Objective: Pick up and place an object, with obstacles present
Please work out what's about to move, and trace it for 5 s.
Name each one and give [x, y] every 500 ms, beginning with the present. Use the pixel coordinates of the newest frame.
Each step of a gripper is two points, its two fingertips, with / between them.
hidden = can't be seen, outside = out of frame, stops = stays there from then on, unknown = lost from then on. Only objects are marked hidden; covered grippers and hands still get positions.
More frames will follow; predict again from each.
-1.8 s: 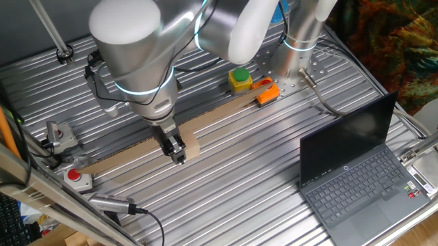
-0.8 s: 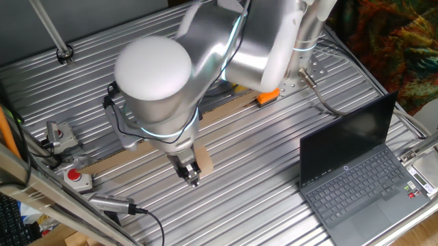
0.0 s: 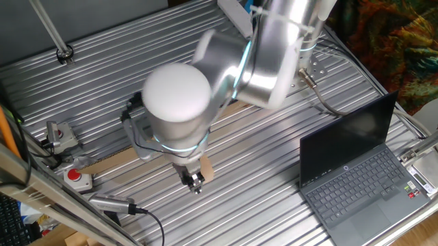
wooden block: [201, 170] [202, 174] [204, 176] [206, 177] [206, 176] [206, 177] [205, 177] stops
gripper: [192, 185]/[182, 168] [194, 189]/[184, 172] [196, 191]/[187, 175] [198, 193]/[188, 177] [198, 192]/[188, 176] [198, 192]/[189, 176] [198, 192]/[189, 176] [198, 192]/[189, 176] [198, 192]/[189, 176] [198, 192]/[189, 176] [198, 195]/[189, 179]

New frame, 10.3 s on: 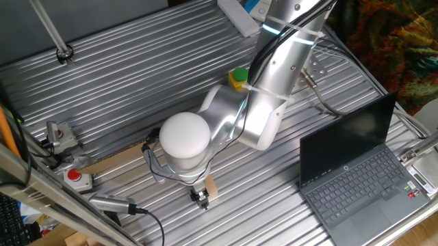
gripper: [201, 203]/[190, 183] [201, 203]/[190, 183] [201, 203]/[190, 183] [200, 203]/[188, 181] [196, 189]/[189, 174] [193, 179]/[193, 179] [194, 178]/[194, 178] [194, 172]/[194, 172] [195, 163]/[195, 163] stops

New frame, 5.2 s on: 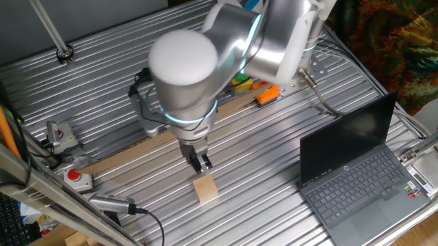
gripper: [194, 164]/[194, 164] [194, 164]/[194, 164] [194, 164]/[194, 164] [199, 152]/[199, 152] [200, 134]/[200, 134] [195, 120]/[195, 120] stops

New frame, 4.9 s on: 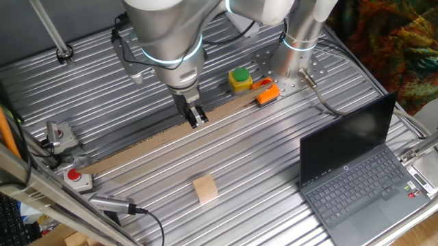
gripper: [192, 120]/[192, 120] [192, 120]/[192, 120] [192, 120]/[192, 120] [185, 113]/[185, 113] [173, 103]/[173, 103] [161, 99]/[161, 99] [157, 99]/[157, 99] stops

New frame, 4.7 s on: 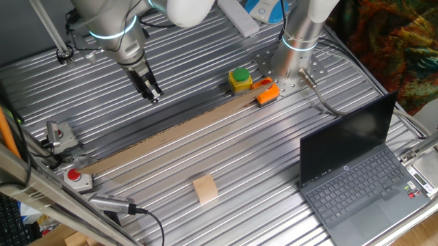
gripper: [153, 101]/[153, 101] [154, 100]/[154, 100] [154, 100]/[154, 100] [154, 100]/[154, 100] [154, 100]/[154, 100] [149, 102]/[149, 102] [142, 101]/[142, 101] stops

